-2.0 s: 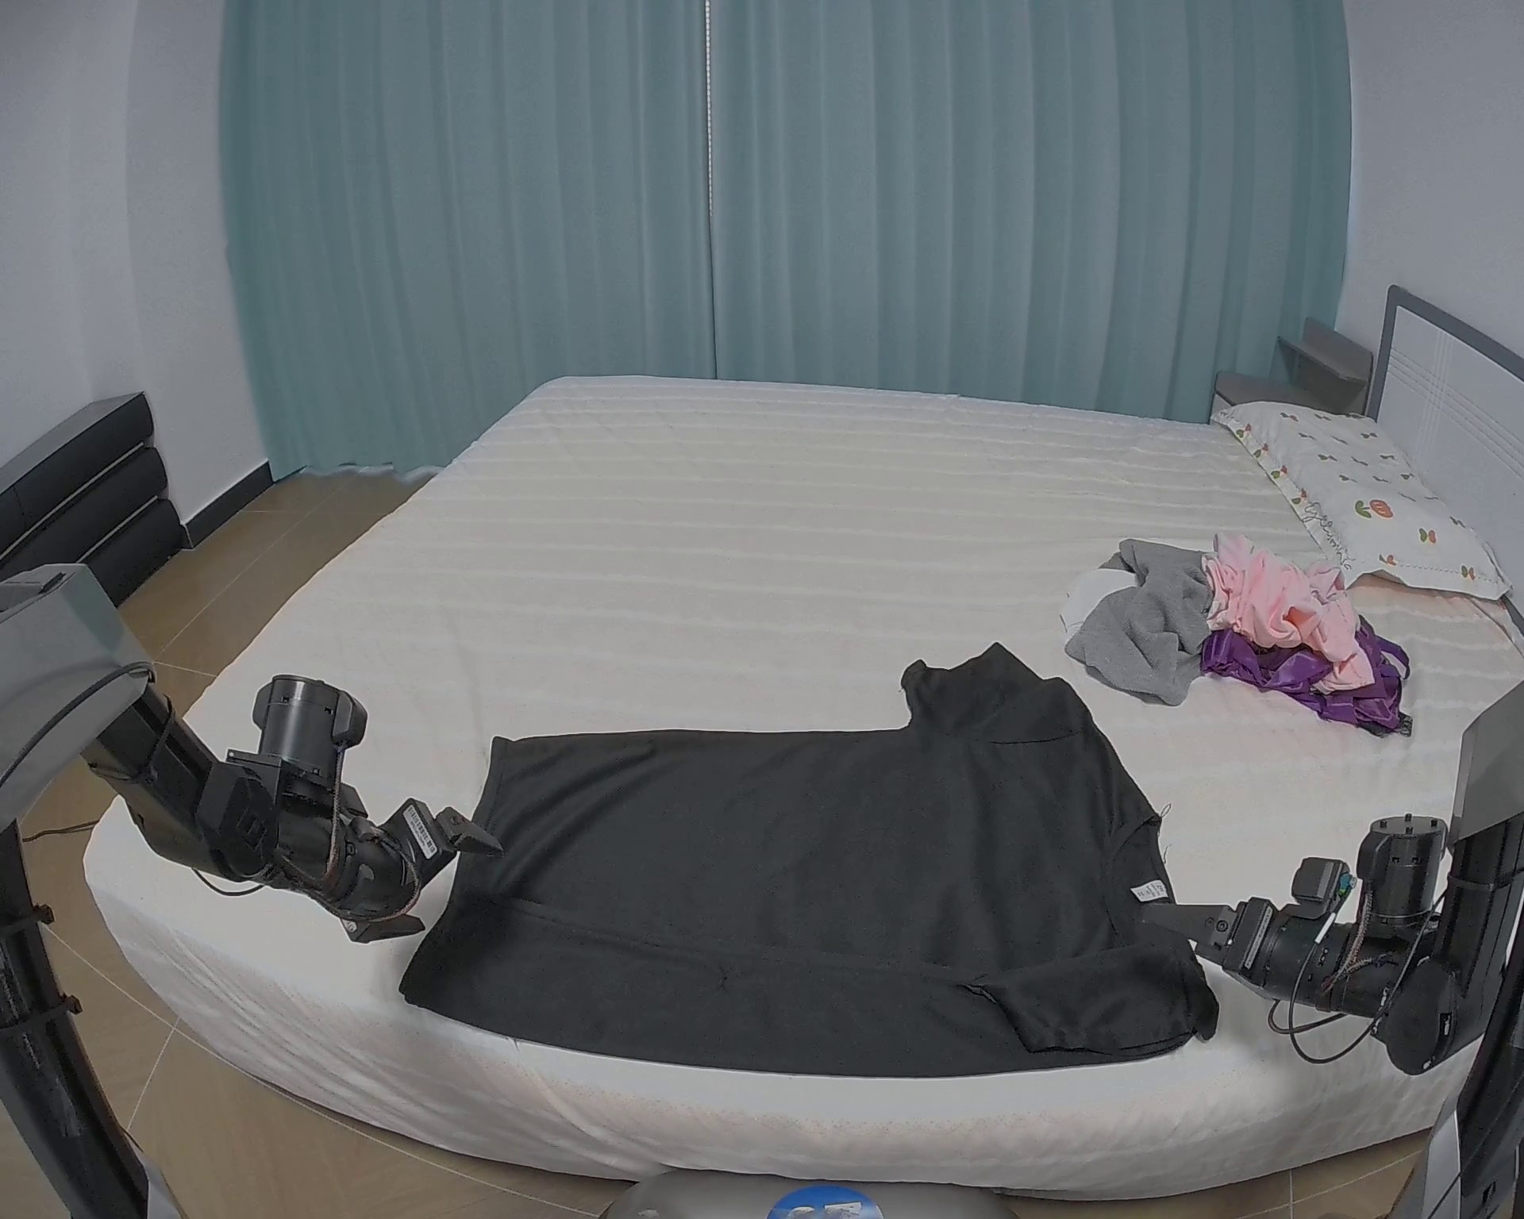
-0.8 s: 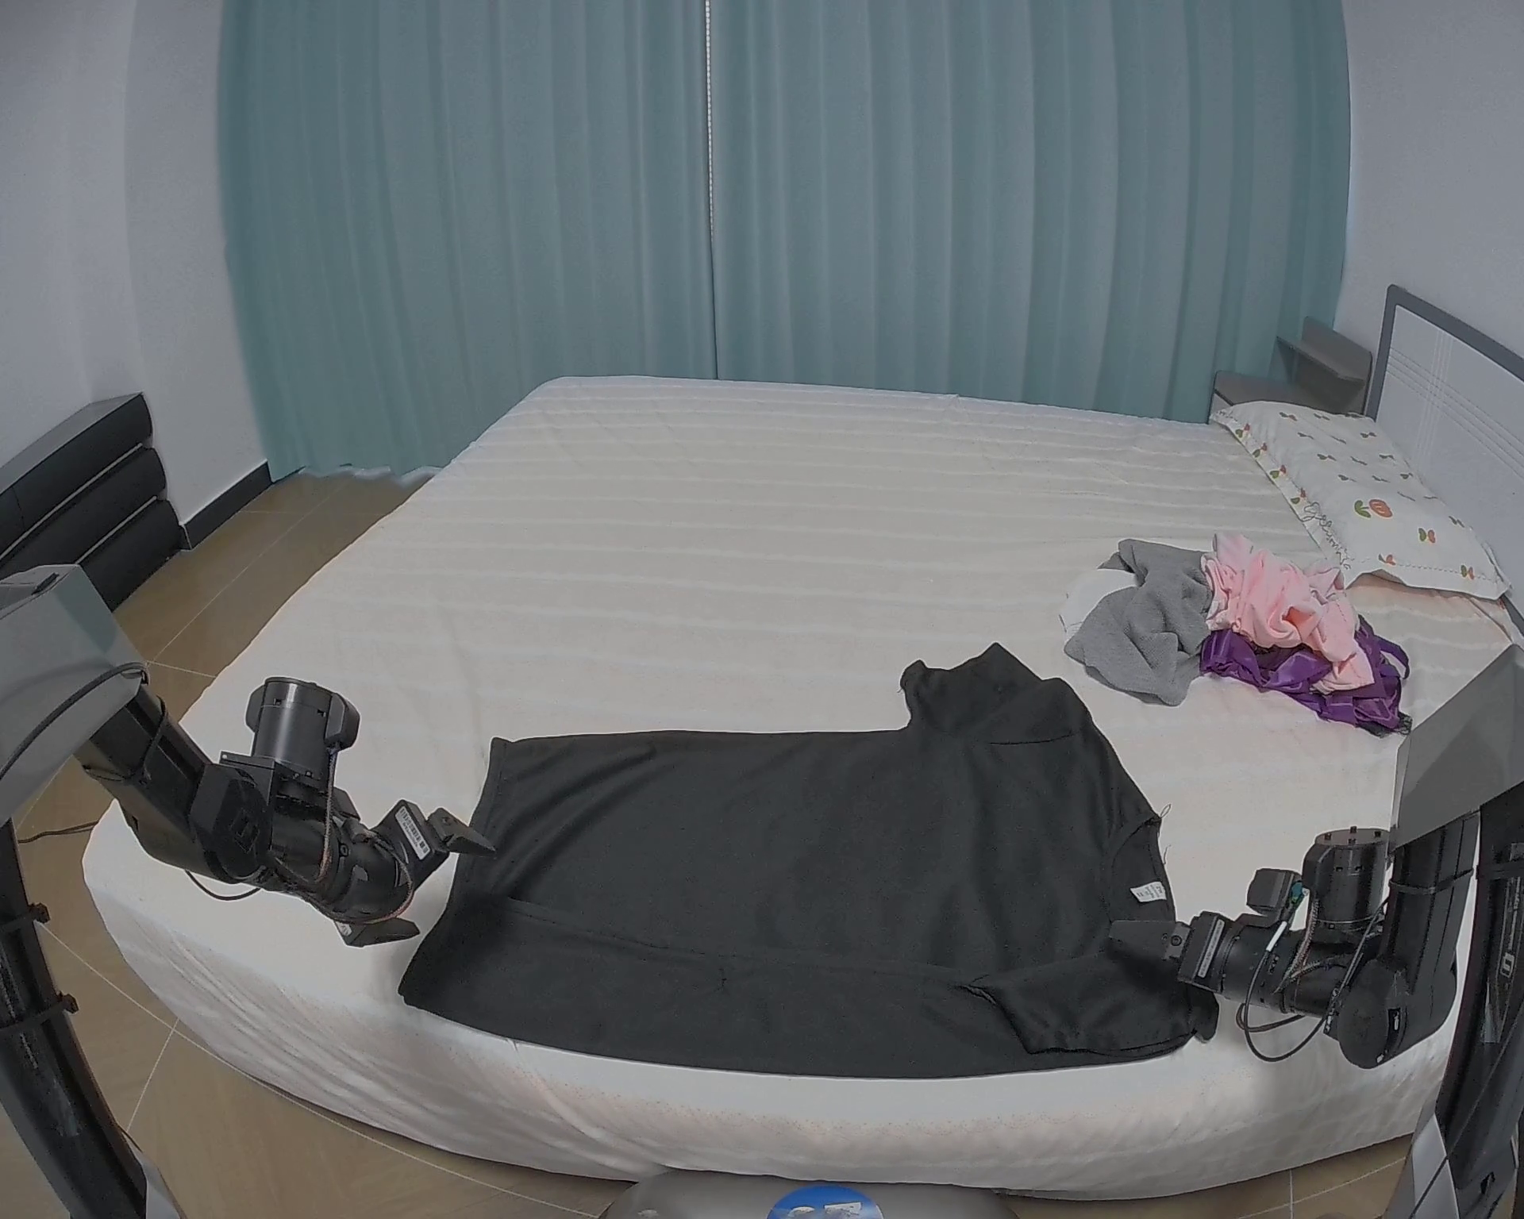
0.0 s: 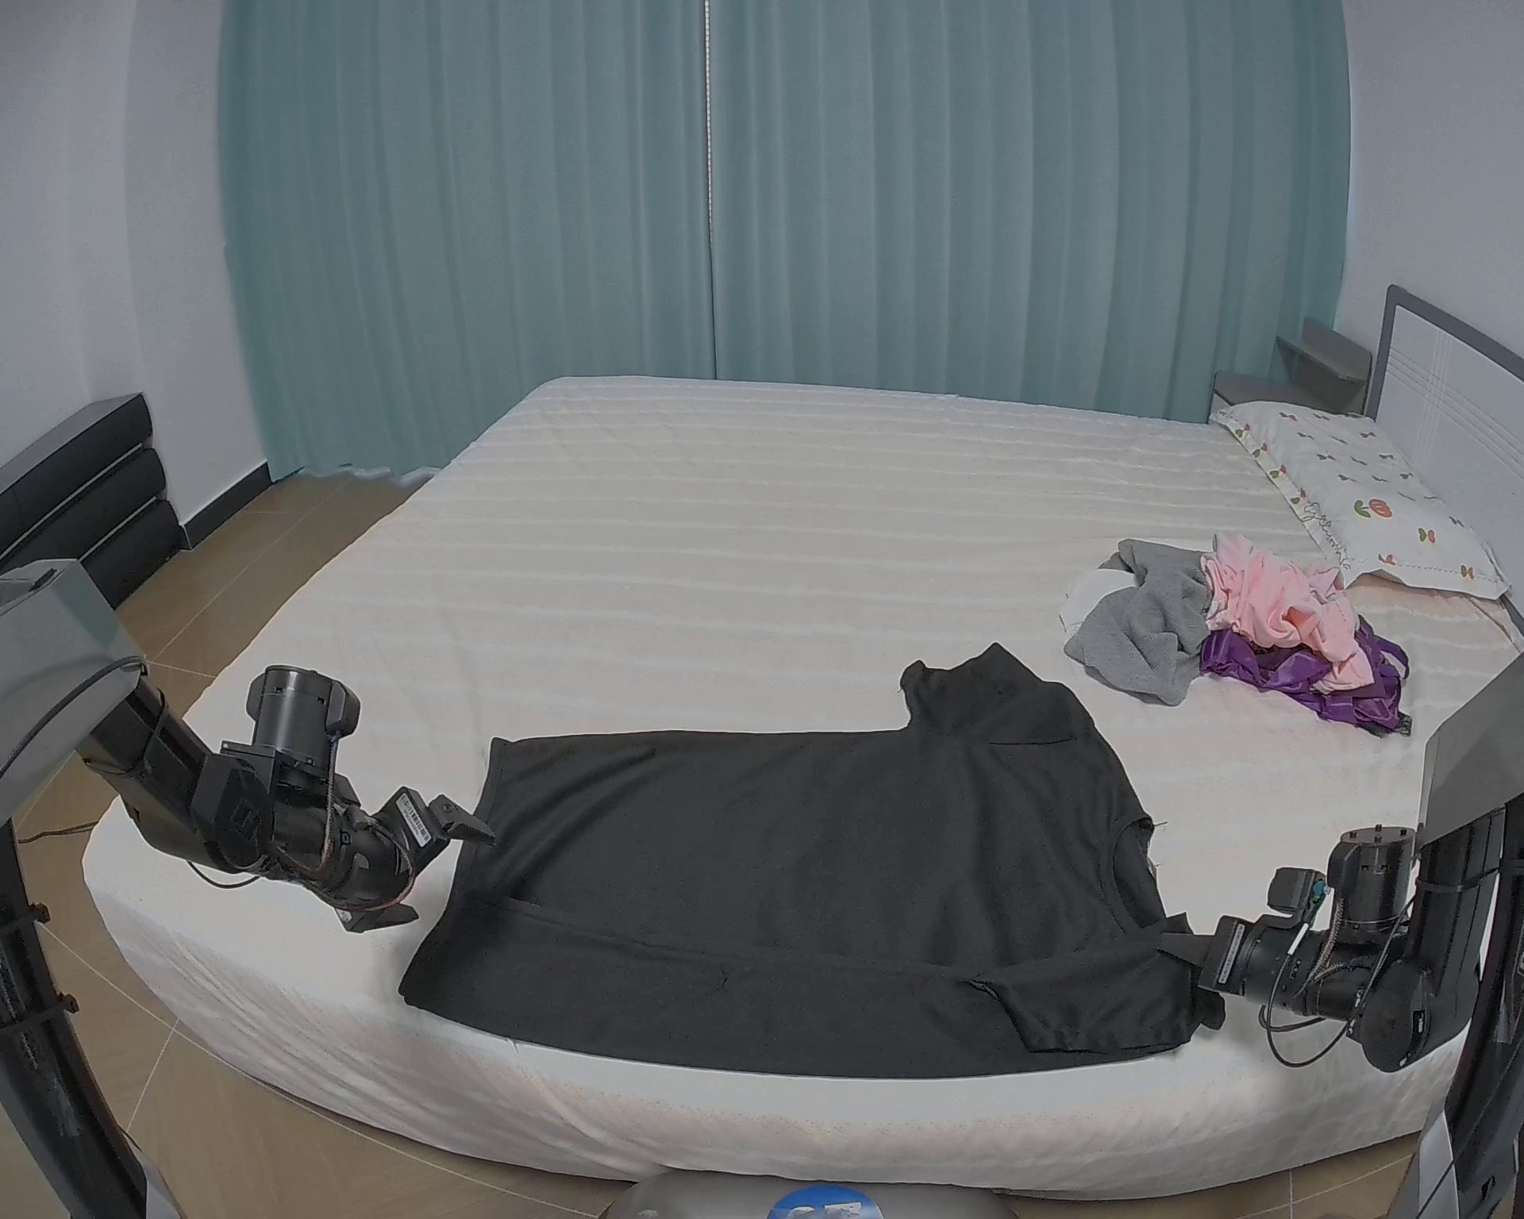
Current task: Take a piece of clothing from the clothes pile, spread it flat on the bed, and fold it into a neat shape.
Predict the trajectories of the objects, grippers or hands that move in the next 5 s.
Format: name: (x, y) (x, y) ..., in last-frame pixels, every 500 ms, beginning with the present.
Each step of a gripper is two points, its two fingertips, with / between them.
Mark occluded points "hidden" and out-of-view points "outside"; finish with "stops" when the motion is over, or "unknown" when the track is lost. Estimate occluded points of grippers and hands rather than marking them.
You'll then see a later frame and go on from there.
robot's left gripper: (416, 910)/(489, 837) (419, 915)/(493, 844) (417, 919)/(491, 848) (416, 919)/(490, 848) (415, 923)/(488, 853) (418, 902)/(492, 833) (442, 899)/(522, 841) (455, 901)/(460, 898) (440, 891)/(445, 888) (430, 893)/(435, 890) (428, 898)/(433, 895)
robot's right gripper: (1163, 942)/(1167, 943) (1145, 932)/(1198, 952) (1146, 949)/(1198, 964) (1173, 966)/(1177, 967) (1187, 947)/(1190, 947) (1191, 935)/(1194, 936) (1188, 941)/(1191, 941) (1186, 946)/(1189, 946) (1186, 934)/(1189, 935) (1185, 918)/(1188, 918) (1195, 906)/(1198, 907)

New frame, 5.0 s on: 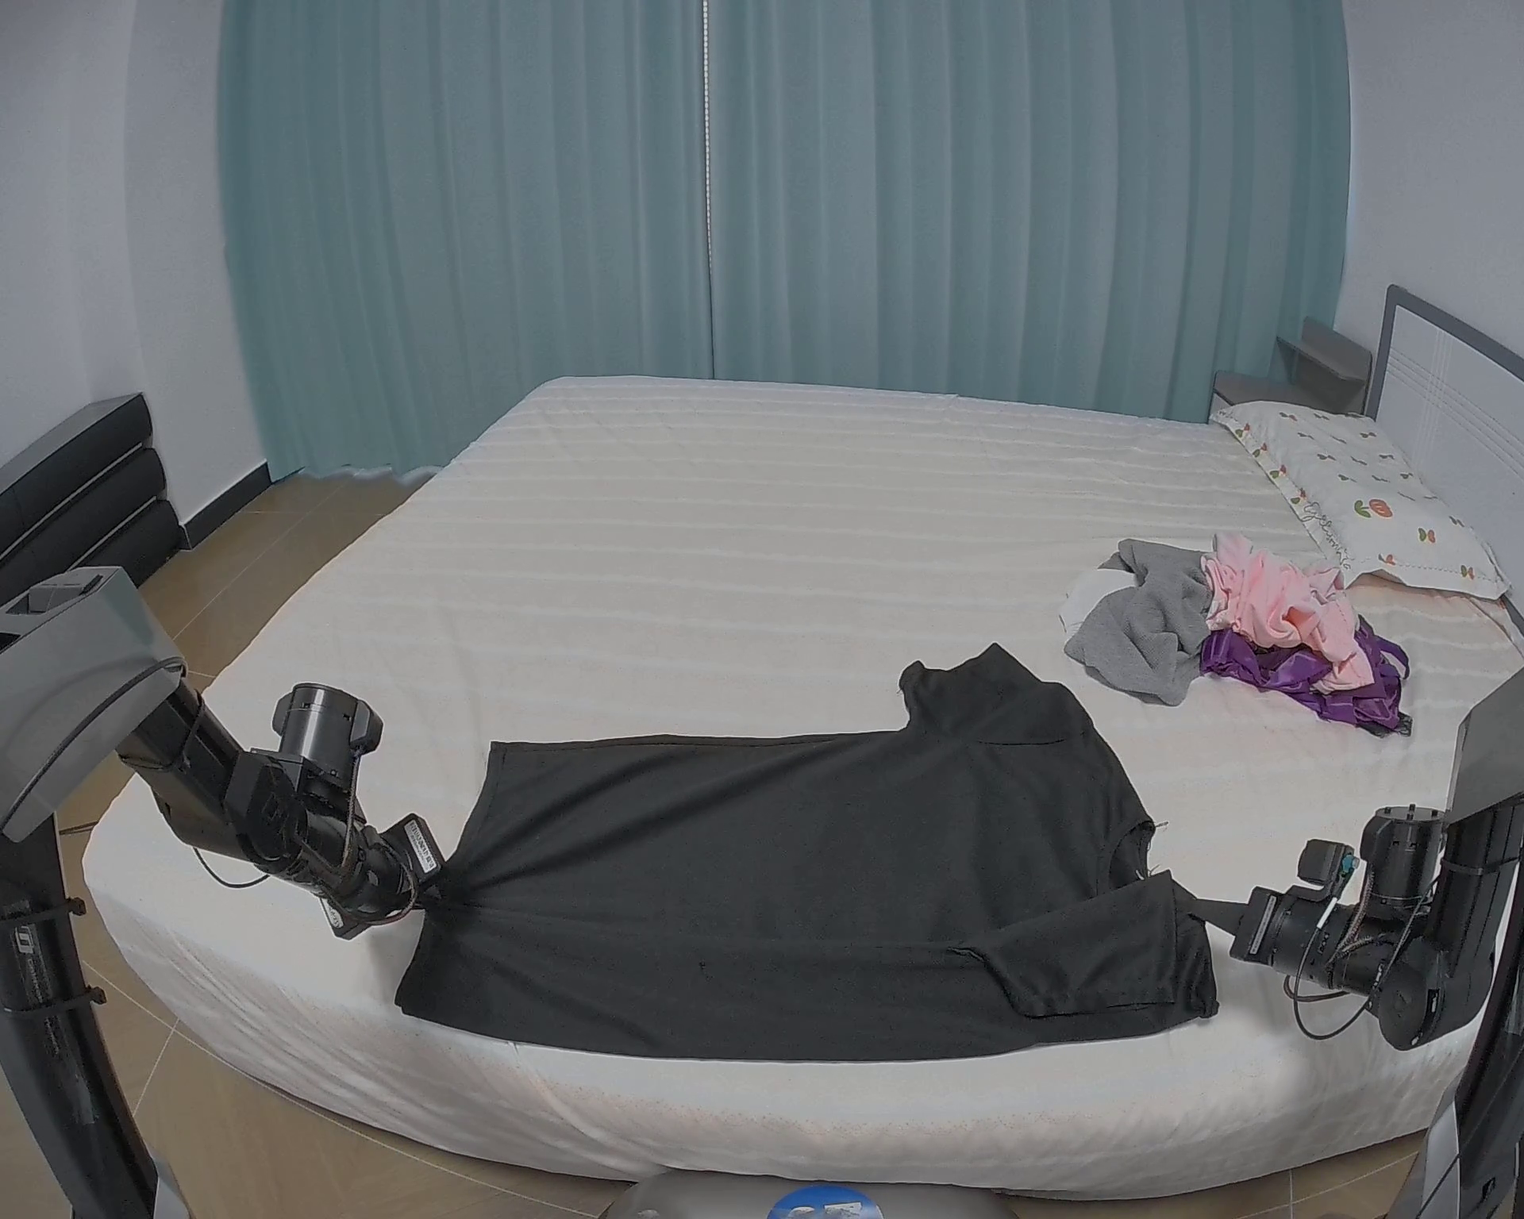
black T-shirt: (838, 881) (838, 881) (839, 885) (841, 904) stops
robot's left gripper: (428, 898)/(433, 895) (430, 900)/(444, 891) (399, 916)/(475, 847) (398, 871)/(471, 796) (433, 785)/(501, 715) (474, 761)/(542, 702) (473, 781)/(541, 726) (484, 756)/(488, 752) (470, 735)/(474, 731) stops
robot's right gripper: (1195, 906)/(1198, 907) (1181, 902)/(1185, 903) (1168, 872)/(1212, 911) (1177, 869)/(1214, 923) (1174, 878)/(1208, 938) (1160, 888)/(1192, 953) (1148, 900)/(1181, 963) (1152, 886)/(1186, 949) (1142, 808)/(1184, 867) (1087, 724)/(1143, 772) (1045, 709)/(1107, 746)

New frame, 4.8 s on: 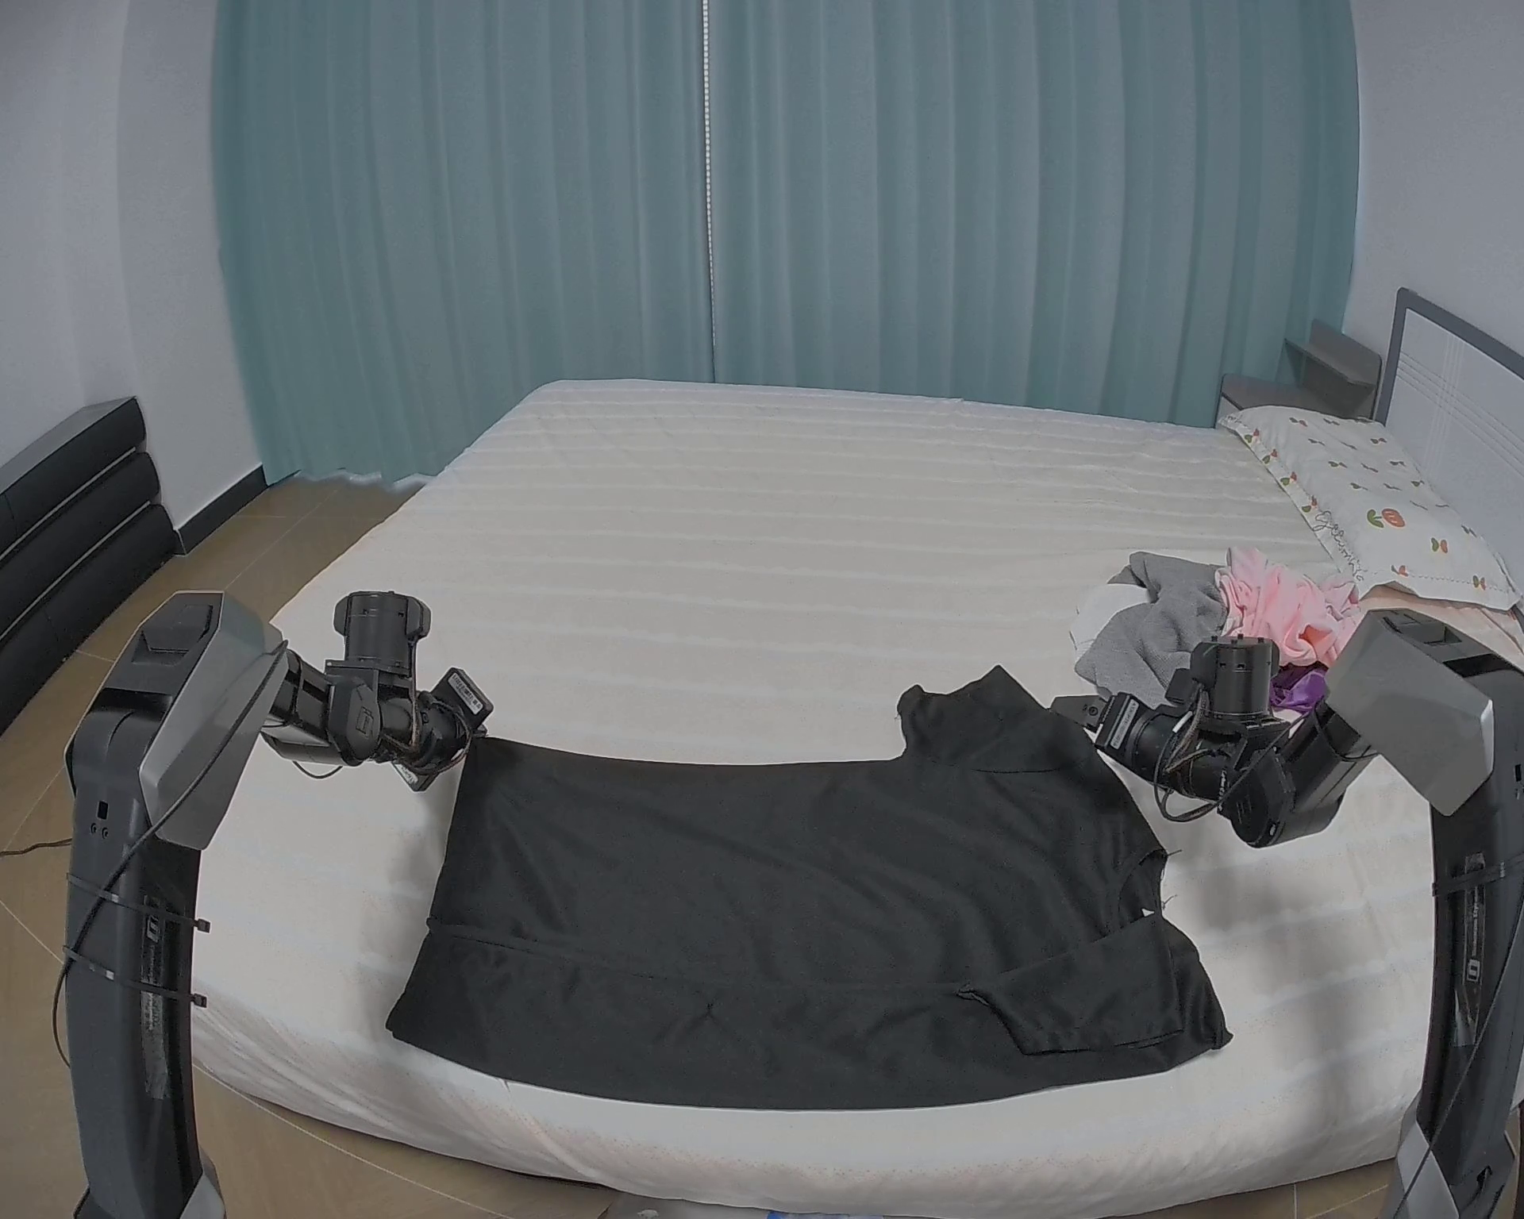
black T-shirt: (836, 914) (836, 914) (836, 913) (834, 908) (826, 898) (820, 900) (817, 918) (819, 939) (823, 960) stops
robot's left gripper: (476, 733)/(480, 729) (478, 743)/(482, 739) (479, 742)/(483, 737) (474, 729)/(477, 725) (464, 717)/(468, 713) (458, 709)/(461, 705) (452, 742)/(455, 738) (430, 793)/(434, 789) (422, 867)/(427, 864) (429, 902)/(434, 899) (397, 921)/(467, 878)
robot's right gripper: (1057, 708)/(1117, 749) (1034, 710)/(1096, 746) (1075, 735)/(1078, 737) (1111, 710)/(1114, 713) (1128, 689)/(1131, 692) (1134, 696)/(1137, 699) (1147, 735)/(1150, 738) (1170, 790)/(1173, 793) (1180, 863)/(1183, 866) (1181, 908)/(1184, 911) (1152, 890)/(1204, 926)

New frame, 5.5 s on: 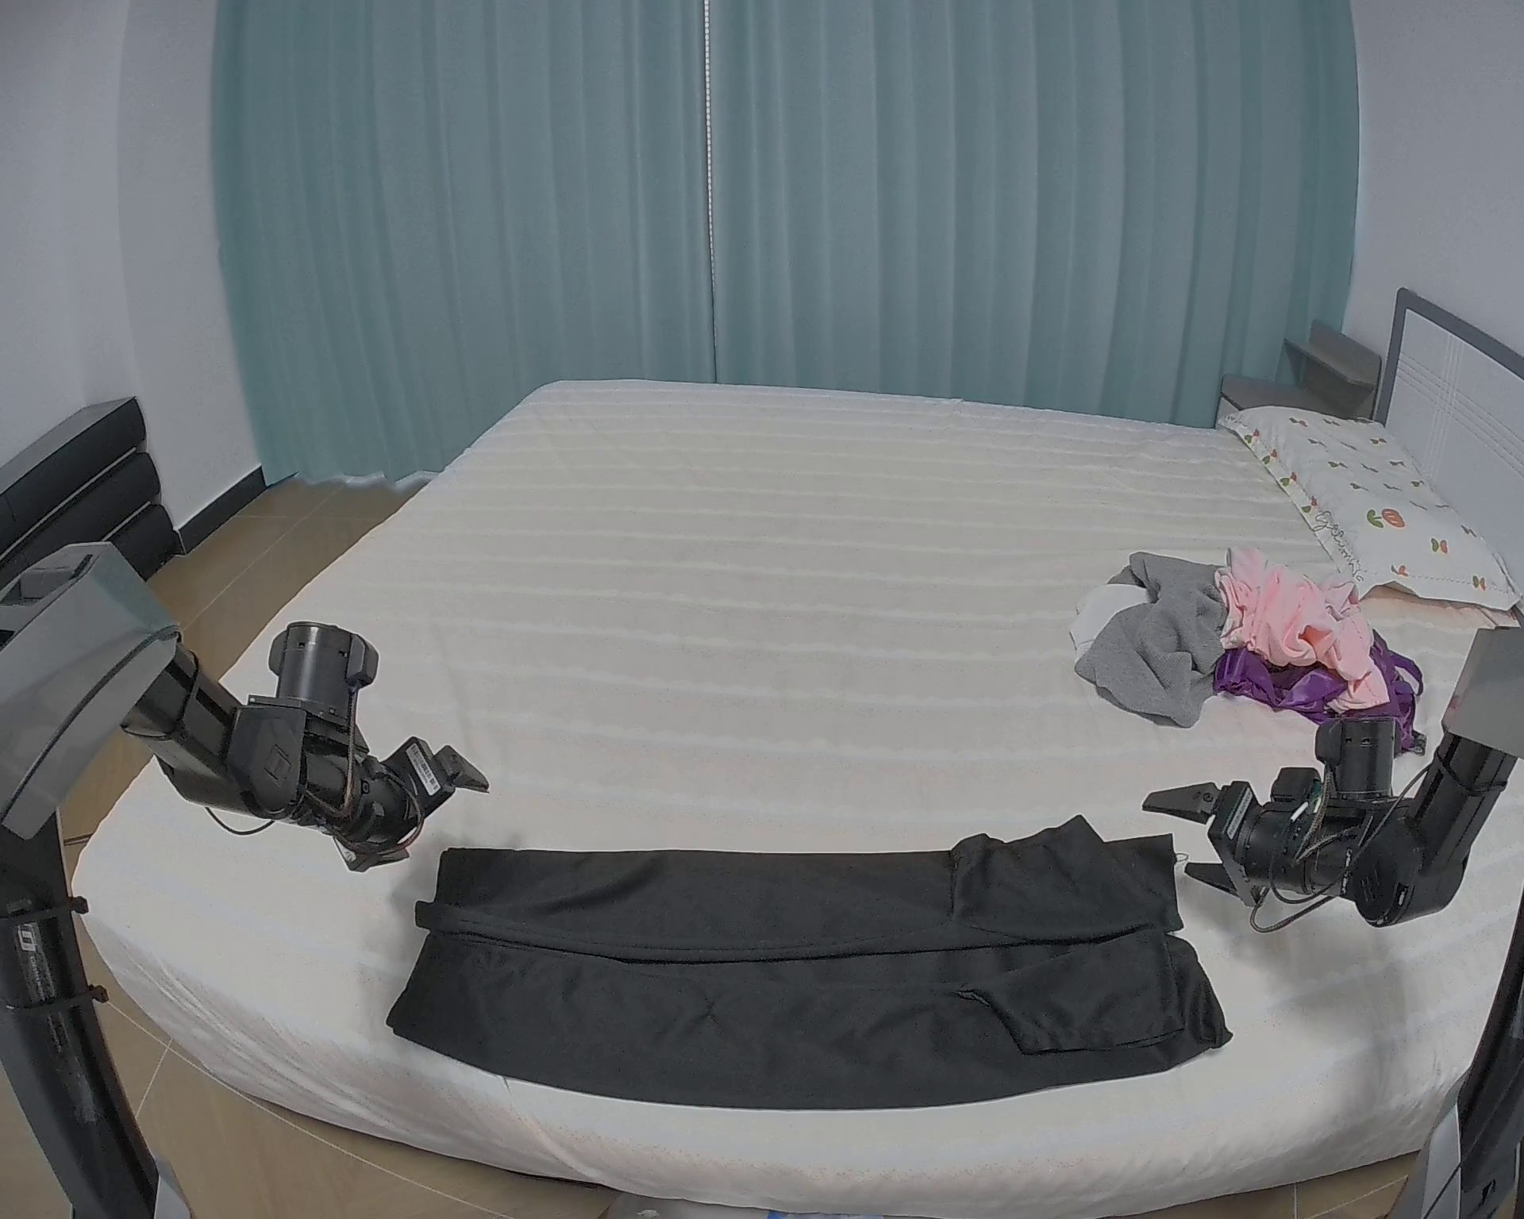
robot's left gripper: (407, 848)/(484, 784) (458, 841)/(476, 826) (436, 822)/(439, 818) (439, 854)/(486, 795) (453, 840)/(469, 824) (440, 838)/(444, 834) (439, 851)/(500, 786) (474, 835)/(478, 831) (443, 817)/(447, 814) stops
robot's right gripper: (1150, 805)/(1191, 868) (1154, 818)/(1192, 882) (1159, 820)/(1197, 883) (1159, 831)/(1197, 894) (1158, 834)/(1196, 897) (1159, 834)/(1197, 897) (1161, 834)/(1198, 897) (1160, 834)/(1197, 897) (1161, 821)/(1198, 883) (1158, 810)/(1195, 871) (1152, 833)/(1163, 849)

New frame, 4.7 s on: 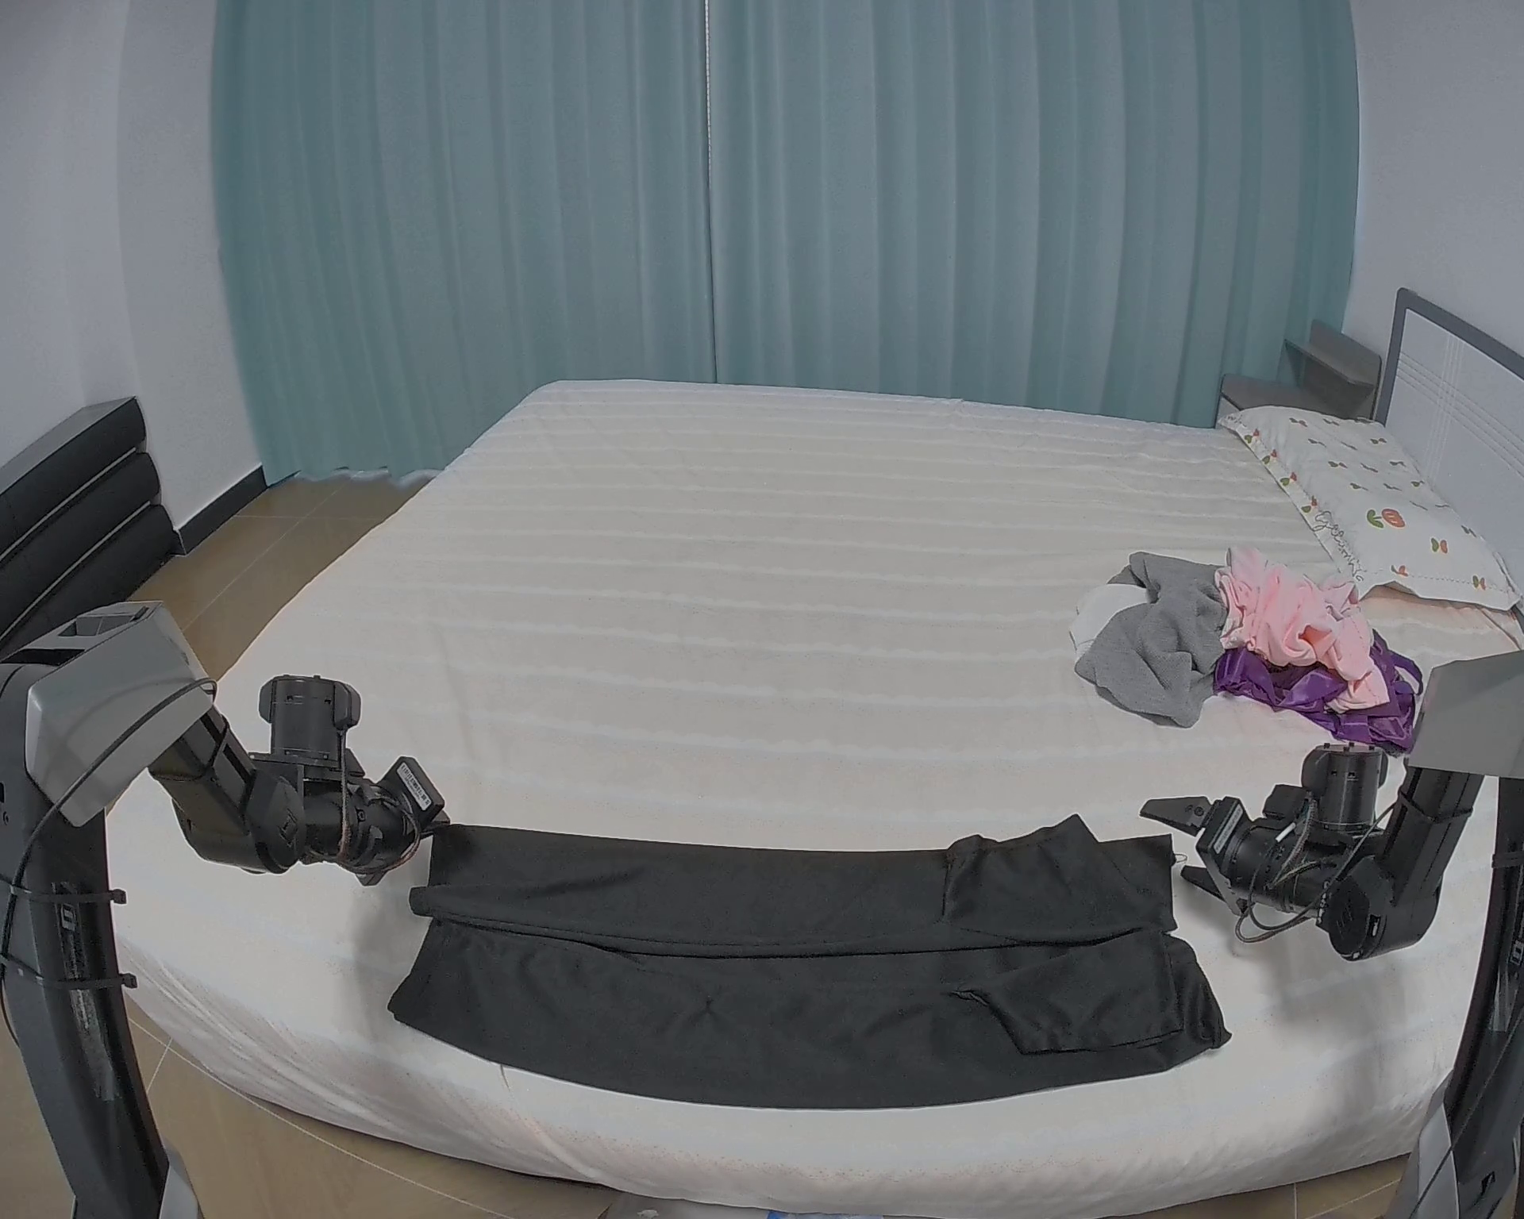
robot's left gripper: (440, 820)/(443, 817) (440, 824)/(444, 820) (441, 823)/(444, 820) (442, 822)/(445, 819) (425, 839)/(459, 801) (397, 884)/(458, 813) (427, 912)/(487, 849) (450, 870)/(455, 866) (450, 859)/(455, 854) stops
robot's right gripper: (1146, 811)/(1185, 871) (1163, 828)/(1166, 833) (1175, 822)/(1178, 826) (1162, 806)/(1193, 853) (1172, 795)/(1205, 864) (1180, 792)/(1213, 864) (1178, 782)/(1212, 856) (1133, 819)/(1186, 891) (1102, 846)/(1163, 912) (1101, 865)/(1163, 929) (1108, 872)/(1172, 936)

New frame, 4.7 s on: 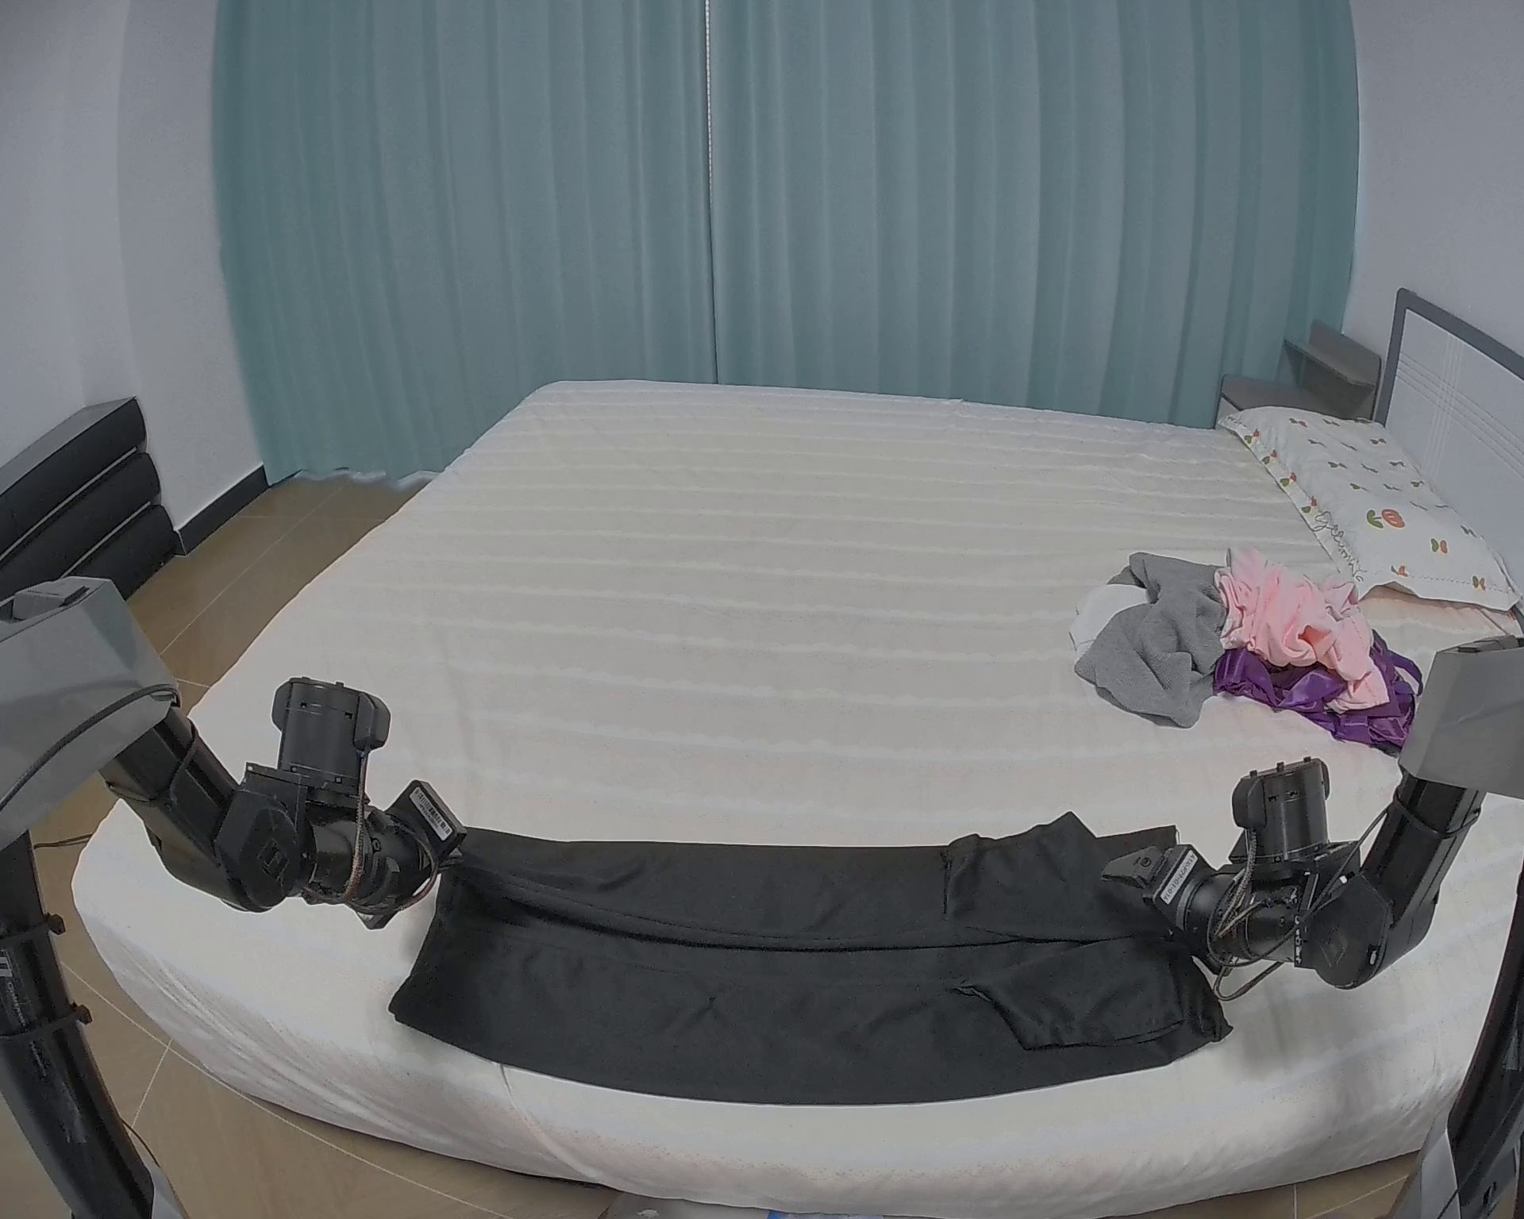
black T-shirt: (817, 962) (817, 962) (817, 962) (817, 959) (805, 936) (804, 916) (811, 930) (818, 953) stops
robot's left gripper: (451, 858)/(455, 853) (450, 855)/(454, 850) (450, 855)/(454, 850) (452, 820)/(457, 815) (449, 744)/(453, 739) (463, 690)/(467, 685) (455, 800)/(459, 796) (445, 867)/(450, 864) (412, 890)/(480, 849) (426, 808)/(502, 750) (478, 797)/(481, 794)
robot's right gripper: (1110, 874)/(1174, 938) (1107, 874)/(1168, 936) (1142, 900)/(1146, 904) (1147, 867)/(1151, 872) (1148, 822)/(1152, 826) (1144, 735)/(1148, 740) (1148, 838)/(1152, 843) (1150, 890)/(1155, 894) (1118, 875)/(1180, 928) (1138, 799)/(1188, 869) (1151, 813)/(1195, 887)

